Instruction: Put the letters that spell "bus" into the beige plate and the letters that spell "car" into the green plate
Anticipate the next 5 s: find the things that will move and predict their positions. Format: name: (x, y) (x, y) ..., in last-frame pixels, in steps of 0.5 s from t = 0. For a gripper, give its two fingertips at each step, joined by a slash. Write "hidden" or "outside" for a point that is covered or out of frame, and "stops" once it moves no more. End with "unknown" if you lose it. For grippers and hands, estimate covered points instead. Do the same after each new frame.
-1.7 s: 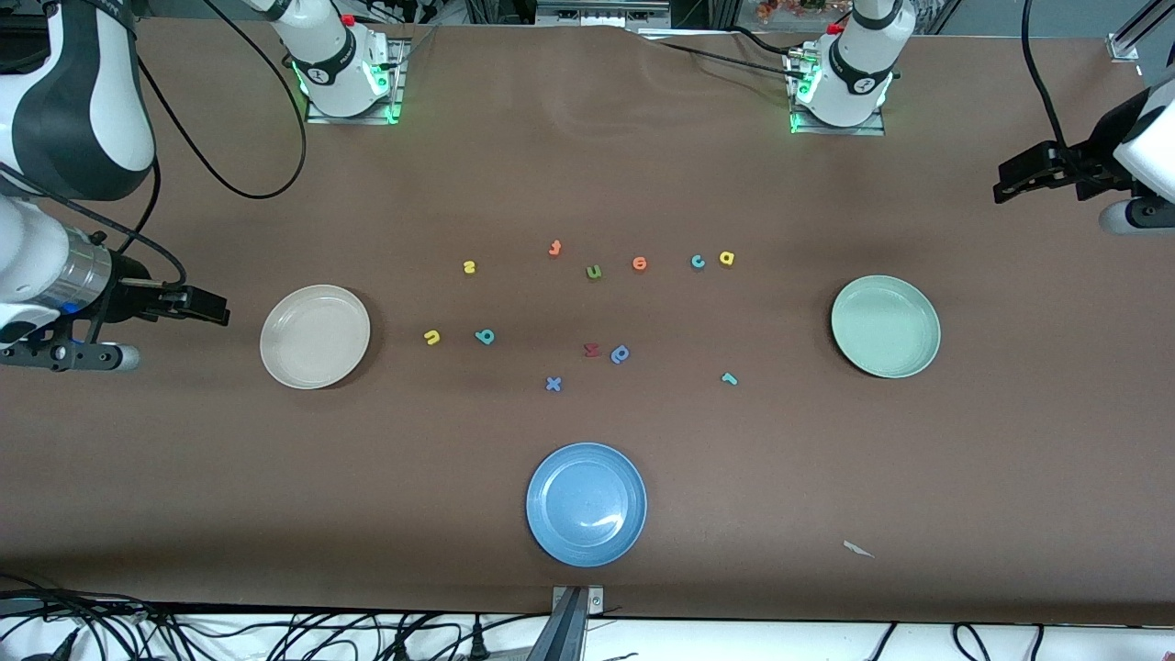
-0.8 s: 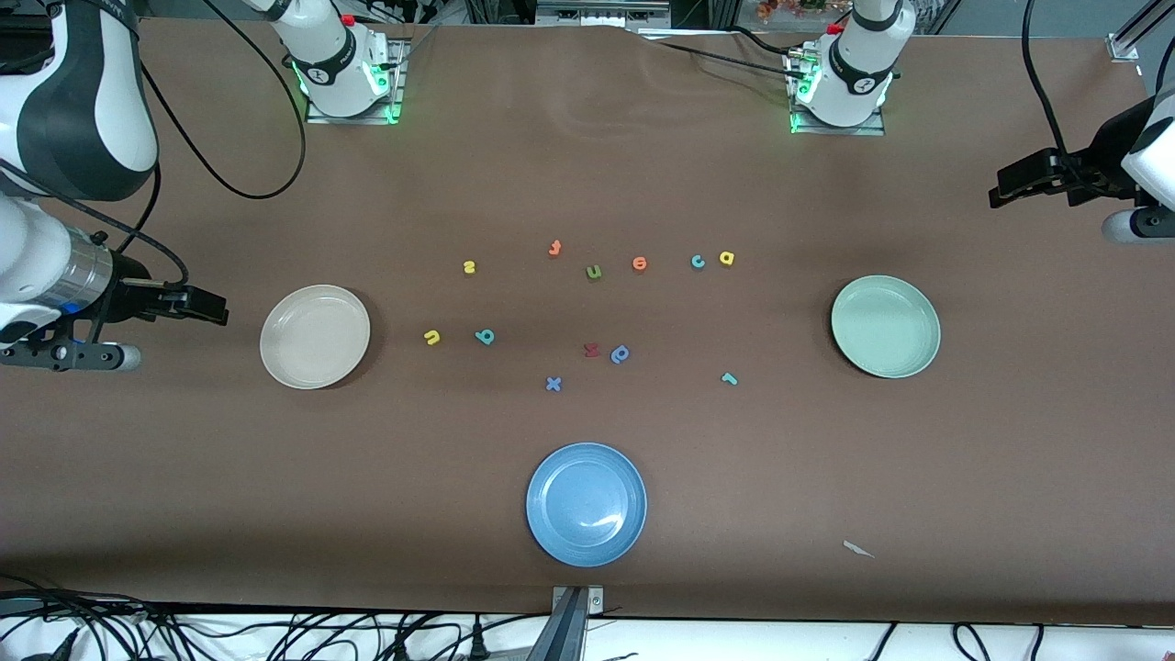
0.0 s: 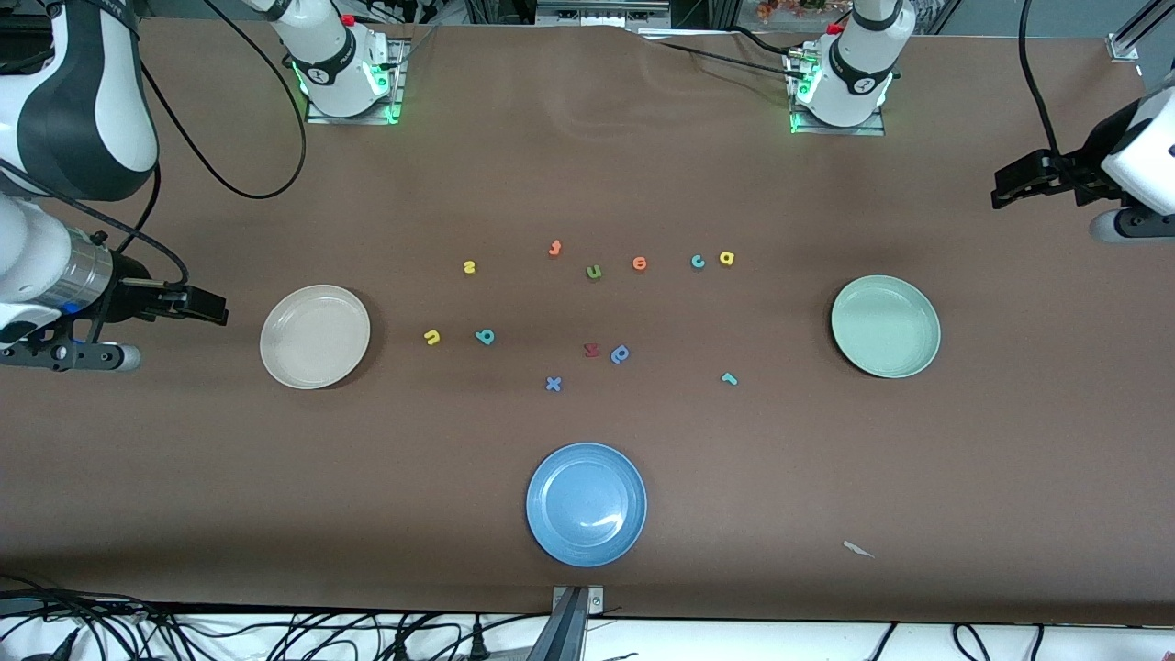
robot's right gripper: (159, 316)/(223, 320) (160, 316)/(224, 320) (160, 316)/(225, 320) (161, 316)/(225, 320) (160, 316)/(224, 320) (160, 316)/(224, 320) (160, 316)/(224, 320) (159, 316)/(224, 320) (159, 316)/(224, 320) (160, 315)/(224, 319) (191, 313)/(255, 315)

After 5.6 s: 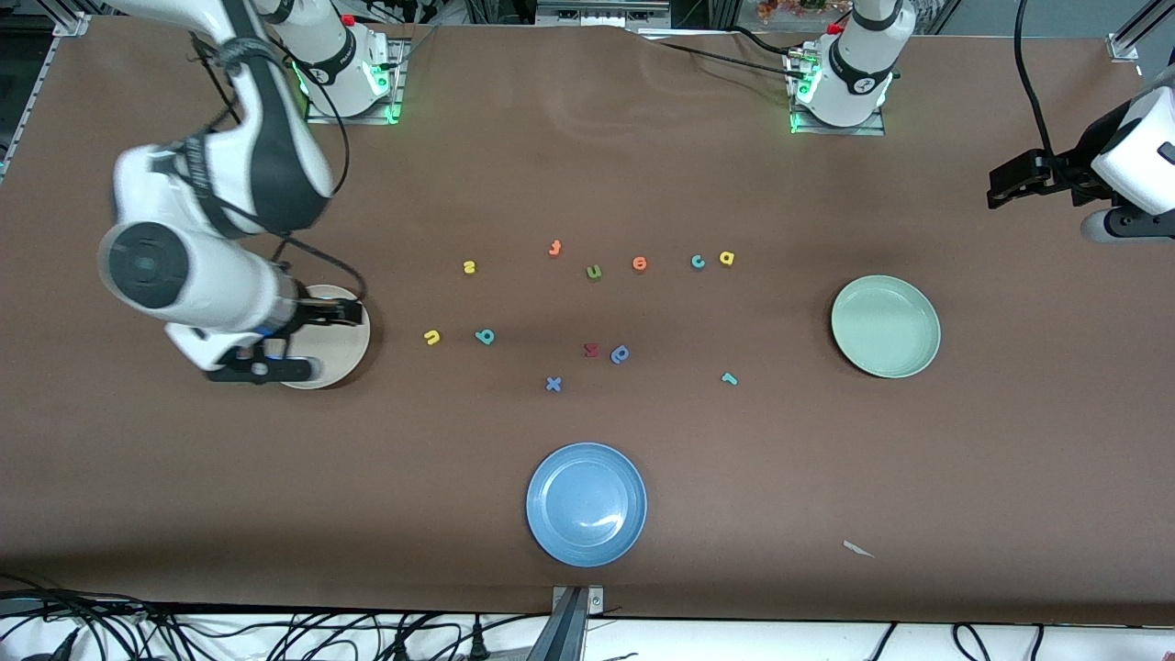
yellow letter s: (470, 266) (470, 266) (470, 266) hidden hidden hidden (470, 266) (470, 266) hidden (362, 301) hidden
robot's left gripper: (992, 199)/(1070, 198) (992, 200)/(1070, 198) (992, 200)/(1070, 198) (993, 200)/(1070, 198) (997, 200)/(1072, 198) (997, 201)/(1072, 199) (987, 199)/(1061, 199) (965, 213)/(1035, 214) (892, 230)/(957, 236) (830, 298)/(886, 305) (764, 349)/(814, 355)
robot's right gripper: (295, 320)/(356, 320) (358, 304)/(415, 301) (412, 292)/(463, 291) (442, 280)/(488, 277) (448, 271)/(482, 269) (455, 263)/(488, 261) (458, 264)/(486, 261) (467, 264)/(478, 263) (456, 264)/(467, 264) (373, 287)/(385, 286) (314, 313)/(326, 312)

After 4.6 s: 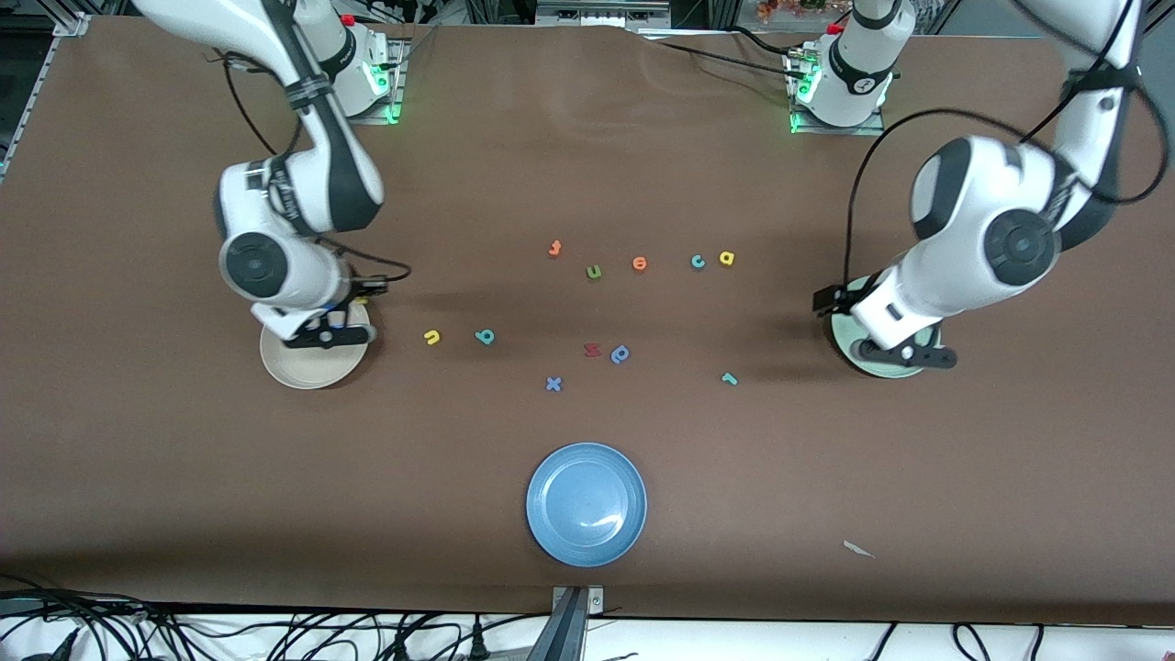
yellow letter s: (362, 301) hidden hidden (310, 336) hidden hidden (310, 336) stops
robot's left gripper: (821, 309)/(876, 316) (754, 353)/(804, 359) (713, 359)/(760, 364) (713, 362)/(755, 367) (707, 367)/(748, 372) (715, 373)/(737, 376) (720, 375)/(730, 377) (761, 371)/(771, 372) (838, 331)/(848, 333) (875, 303)/(885, 306) (863, 302)/(896, 310)
robot's right gripper: (358, 292)/(370, 291) (310, 318)/(322, 316) (301, 328)/(312, 326) (286, 337)/(326, 329) (338, 337)/(389, 332) (388, 329)/(434, 328) (405, 333)/(447, 331) (413, 334)/(444, 333) (418, 334)/(446, 332) (421, 337)/(446, 335) (429, 336)/(443, 335)

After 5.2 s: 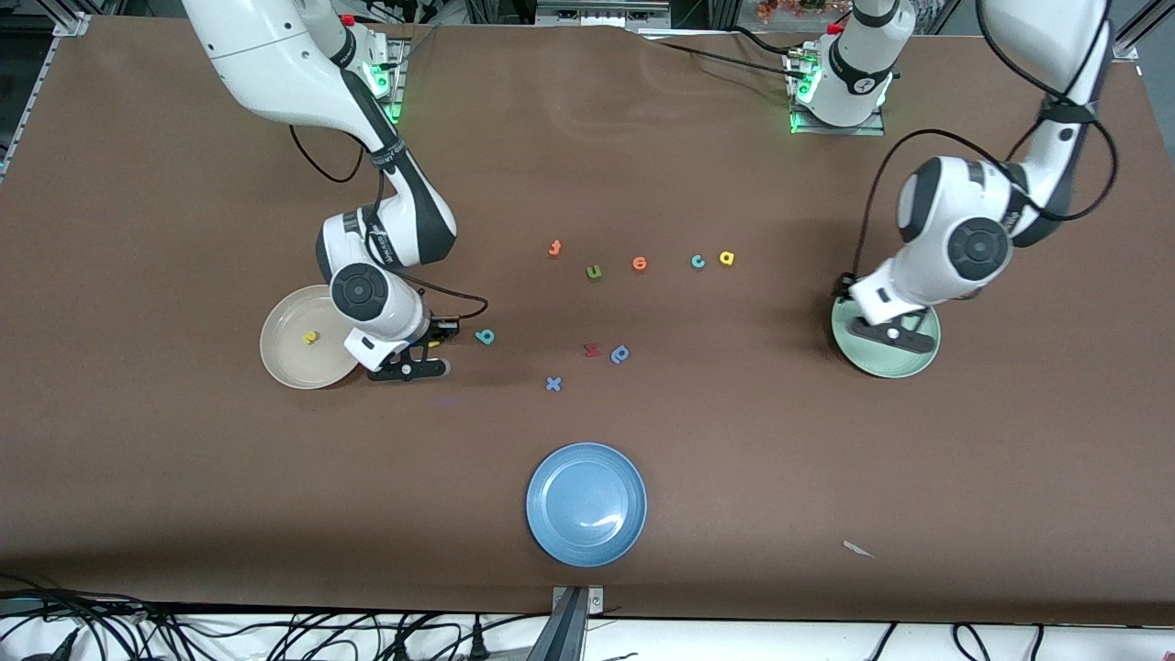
yellow letter u: (431, 336) hidden hidden hidden hidden (330, 329) stops
teal letter c: (698, 261) (698, 261) (698, 261) hidden hidden hidden hidden hidden hidden hidden (874, 316)
robot's left gripper: (841, 297)/(880, 308) (750, 272)/(791, 278) (709, 246)/(750, 251) (680, 252)/(719, 256) (674, 254)/(708, 259) (676, 253)/(709, 259) (683, 258)/(705, 262) (686, 259)/(700, 262) (737, 284)/(752, 286) (856, 303)/(871, 308) (871, 309)/(887, 315)
robot's right gripper: (426, 338)/(441, 337) (363, 331)/(379, 331) (326, 326)/(342, 325) (316, 330)/(353, 329) (371, 334)/(424, 337) (448, 328)/(496, 333) (467, 332)/(513, 328) (473, 337)/(507, 330) (474, 340)/(506, 332) (481, 339)/(501, 334) (484, 337)/(498, 334)

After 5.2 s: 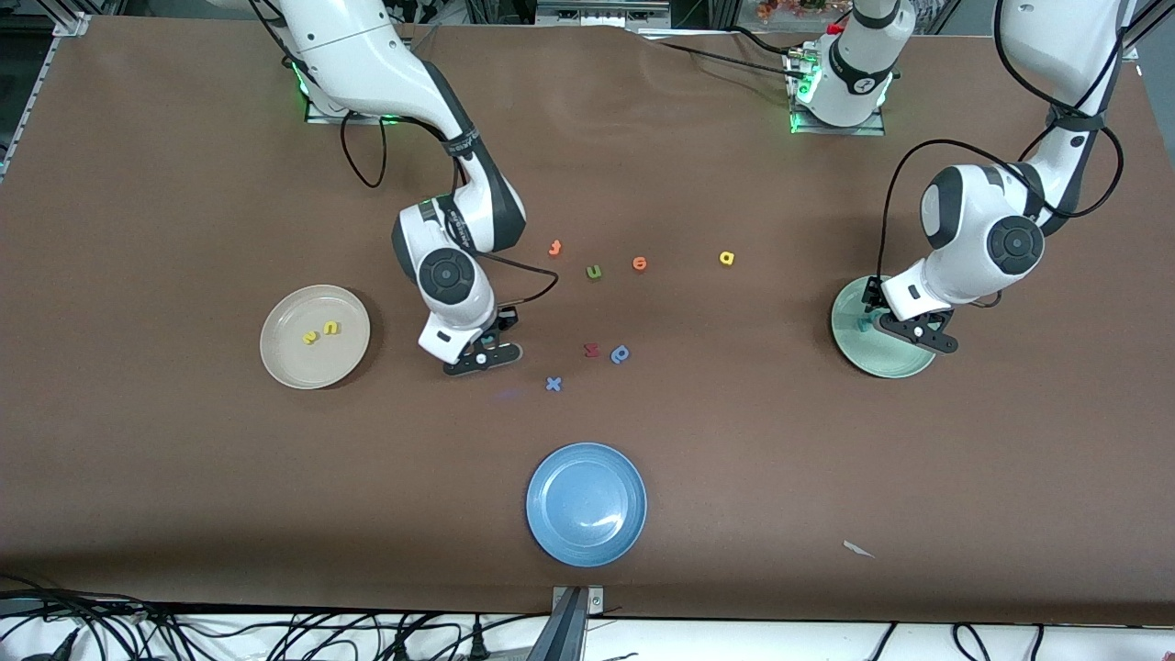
yellow letter a: (727, 257) (727, 257) (727, 257) (727, 257) hidden hidden hidden hidden hidden hidden (894, 329)
robot's left gripper: (868, 308)/(890, 316) (855, 305)/(888, 319) (777, 291)/(811, 301) (713, 257)/(751, 261) (710, 246)/(748, 251) (711, 249)/(744, 254) (714, 251)/(733, 255) (720, 254)/(733, 257) (822, 300)/(836, 304) (876, 304)/(890, 309) (874, 303)/(914, 318)
robot's right gripper: (480, 336)/(493, 332) (401, 337)/(416, 336) (296, 323)/(312, 321) (267, 324)/(281, 321) (262, 331)/(295, 325) (210, 344)/(269, 337) (164, 346)/(231, 342) (170, 340)/(236, 338) (174, 332)/(241, 335) (162, 334)/(226, 334) (136, 326)/(203, 324)

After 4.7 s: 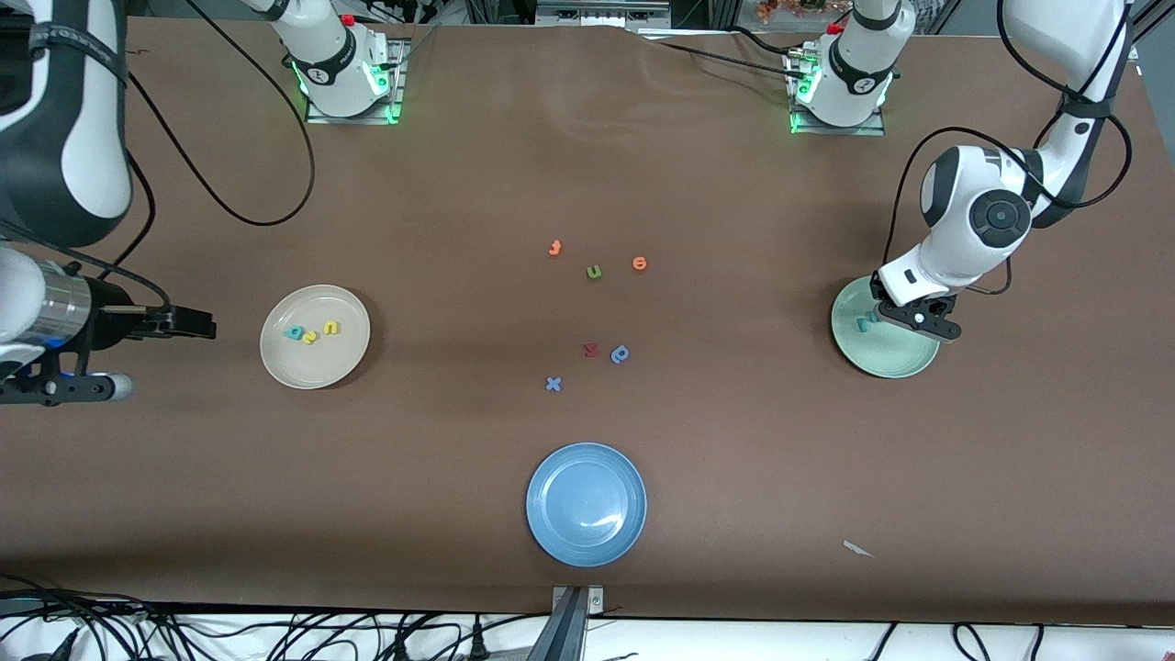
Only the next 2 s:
robot's left gripper: (882, 305)/(899, 311) (874, 305)/(922, 322) (871, 302)/(920, 321) (917, 276)/(978, 292) (1002, 210)/(1081, 228)
robot's right gripper: (147, 334)/(213, 332) (141, 322)/(207, 320) (145, 321)/(210, 320) (138, 321)/(204, 322) (128, 317)/(195, 320)

